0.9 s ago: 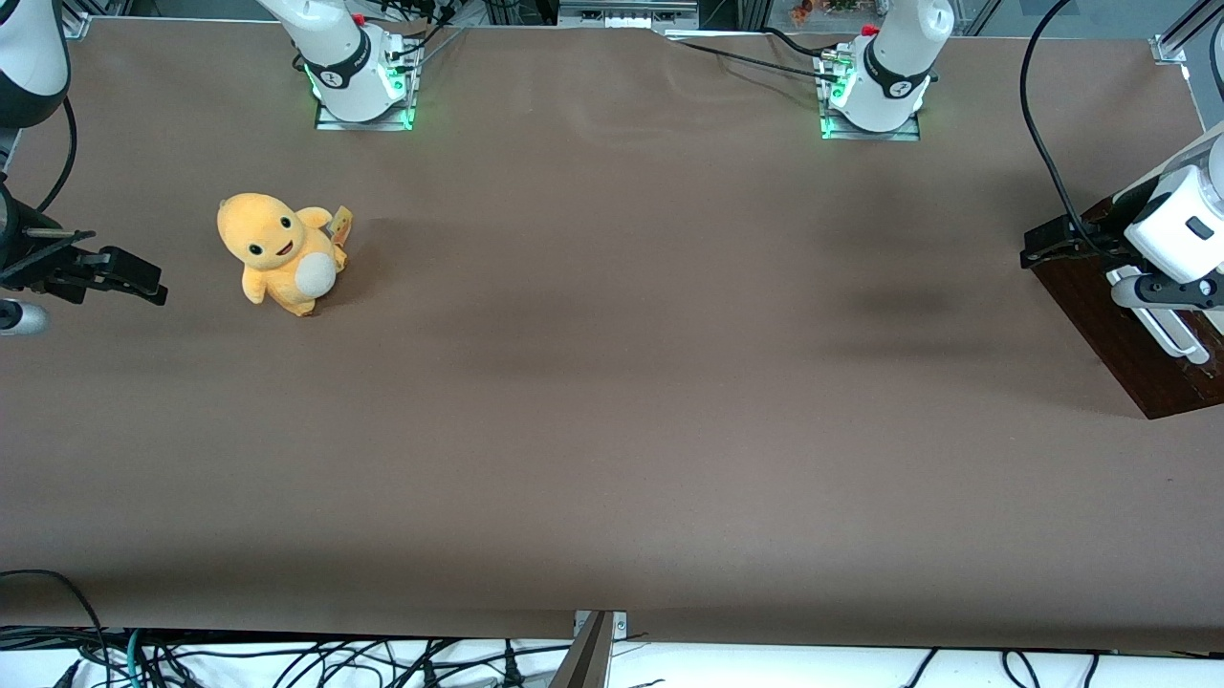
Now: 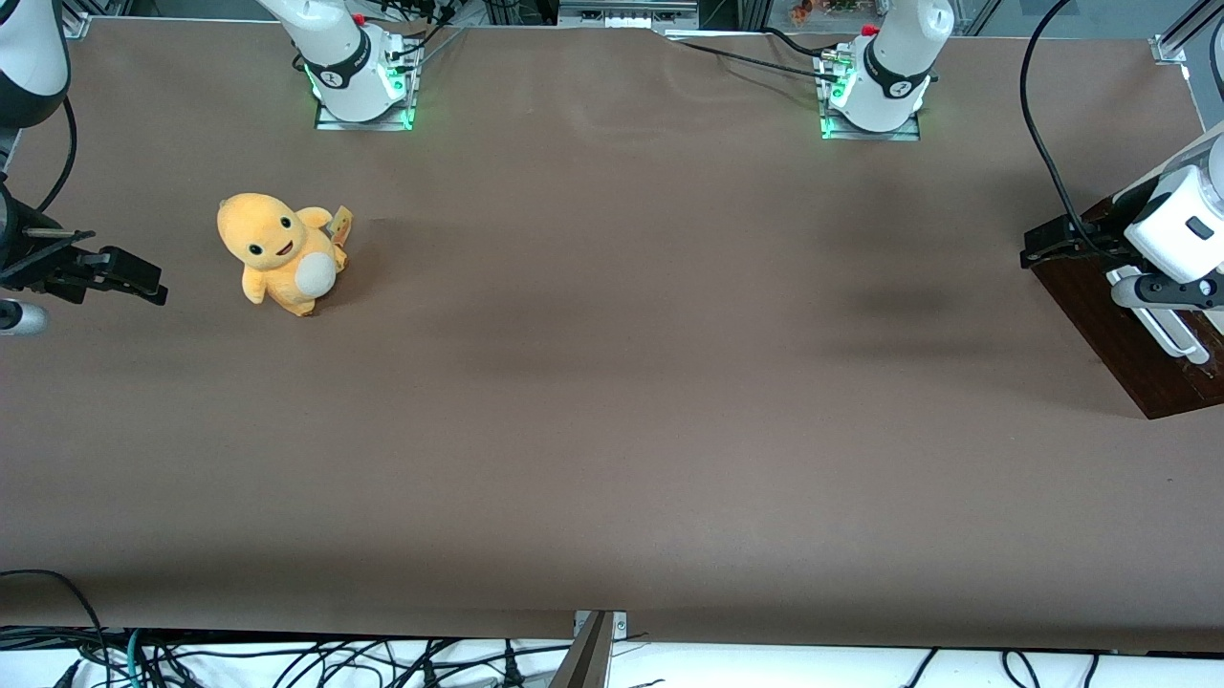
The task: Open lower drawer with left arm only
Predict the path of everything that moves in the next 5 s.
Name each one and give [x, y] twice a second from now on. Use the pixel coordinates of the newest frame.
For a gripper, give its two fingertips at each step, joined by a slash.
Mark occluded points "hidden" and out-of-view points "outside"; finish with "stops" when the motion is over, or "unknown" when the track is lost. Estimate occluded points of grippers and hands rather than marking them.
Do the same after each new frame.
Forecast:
gripper: [1024, 260]/[1097, 263] [1024, 260]/[1097, 263] [1024, 260]/[1097, 263] [1022, 262]/[1095, 263] [1002, 285]/[1072, 283] [1036, 293]/[1107, 286] [1077, 297]/[1145, 294] [1100, 295]/[1167, 294] [1127, 292]/[1149, 292] [1122, 296]/[1144, 295] [1111, 303]/[1132, 303]

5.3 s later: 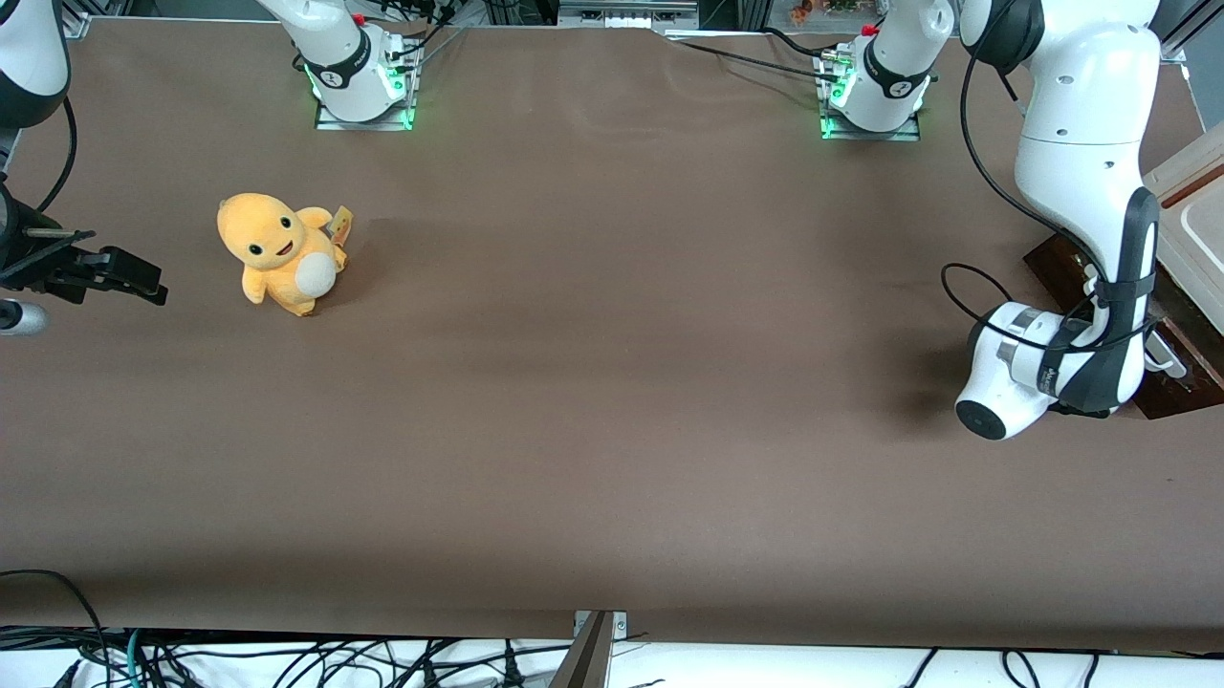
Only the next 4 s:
gripper: [1105, 307]/[1125, 307] [1102, 309]/[1123, 309] [1094, 313]/[1115, 314] [1089, 316]/[1110, 317] [1047, 340]/[1105, 343] [995, 356]/[1066, 348] [1013, 335]/[1084, 324] [1033, 316]/[1106, 313] [1082, 293]/[1162, 300]

